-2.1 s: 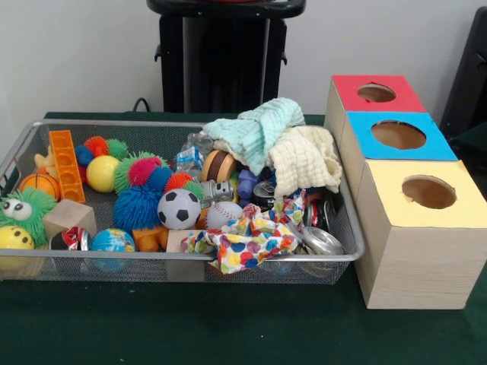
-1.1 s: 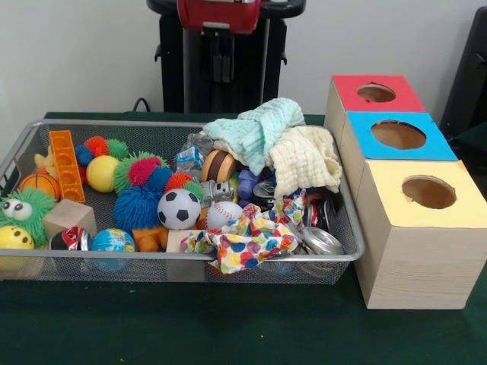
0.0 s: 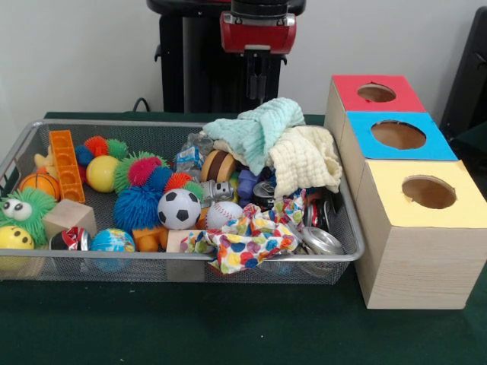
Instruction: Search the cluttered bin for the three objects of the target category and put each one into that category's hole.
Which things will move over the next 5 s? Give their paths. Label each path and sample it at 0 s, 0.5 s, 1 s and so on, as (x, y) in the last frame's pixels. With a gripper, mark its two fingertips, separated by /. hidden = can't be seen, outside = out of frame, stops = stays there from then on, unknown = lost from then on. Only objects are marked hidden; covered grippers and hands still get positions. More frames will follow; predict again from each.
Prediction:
gripper: (253, 96)/(253, 96) (251, 91)/(251, 91) (221, 68)/(221, 68) (223, 76)/(223, 76) (230, 84)/(230, 84) (233, 92)/(233, 92) (231, 97)/(231, 97) (221, 81)/(221, 81) (227, 82)/(227, 82) (224, 87)/(224, 87) (207, 96)/(207, 96)

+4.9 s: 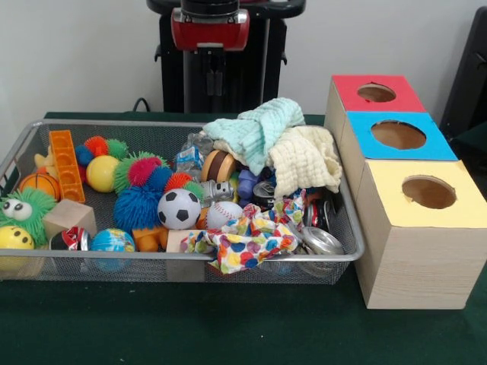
gripper: (212, 93)/(212, 93) (203, 96)/(203, 96) (196, 81)/(196, 81) (219, 98)/(219, 98) (232, 121)/(232, 121) (223, 118)/(223, 118) (213, 119)/(213, 119) (214, 143)/(214, 143) (210, 153)/(210, 153) (209, 155)/(209, 155) (206, 158)/(206, 158)

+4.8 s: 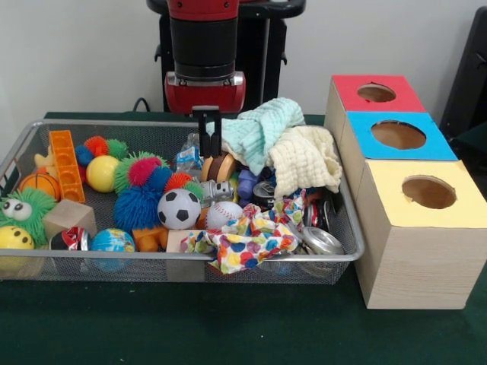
gripper: (207, 157)/(207, 157) (199, 163)/(199, 163) (185, 173)/(185, 173) (185, 175)/(185, 175) (189, 178)/(189, 178) (196, 178)/(196, 178) (187, 190)/(187, 190) (156, 167)/(156, 167) (124, 117)/(124, 117) (163, 96)/(163, 96) (186, 96)/(186, 96)

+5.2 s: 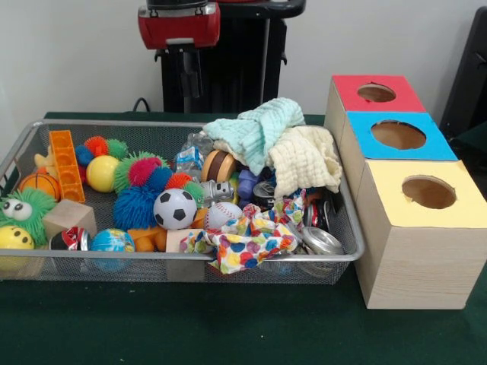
gripper: (188, 96)/(188, 96) (176, 94)/(176, 94) (159, 87)/(159, 87) (140, 85)/(140, 85) (98, 94)/(98, 94) (91, 102)/(61, 103) (85, 106)/(55, 107) (83, 115)/(53, 116) (101, 138)/(72, 140) (113, 158)/(85, 161) (114, 164)/(87, 167)

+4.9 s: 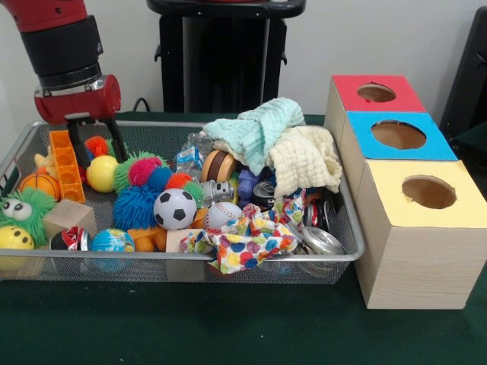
gripper: (114, 164)/(87, 167) (105, 159)/(78, 163) (83, 143)/(54, 145) (80, 139)/(47, 140) (81, 149)/(48, 149) (57, 151)/(21, 149) (44, 150)/(8, 147) (50, 160)/(14, 159) (96, 161)/(67, 170) (133, 150)/(115, 164) (161, 150)/(147, 164)

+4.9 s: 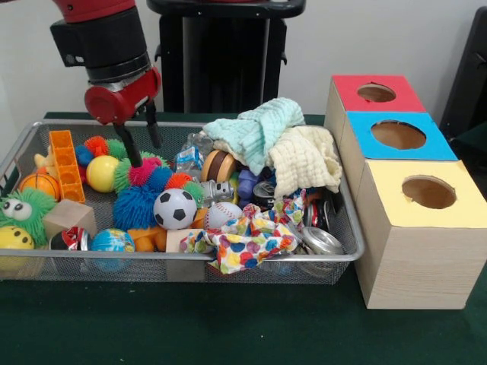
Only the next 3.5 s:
gripper: (157, 150)/(144, 165) (150, 142)/(135, 156) (108, 125)/(88, 134) (92, 128)/(66, 133) (87, 135)/(60, 137) (94, 141)/(68, 144) (108, 155)/(84, 160) (108, 157)/(84, 162)

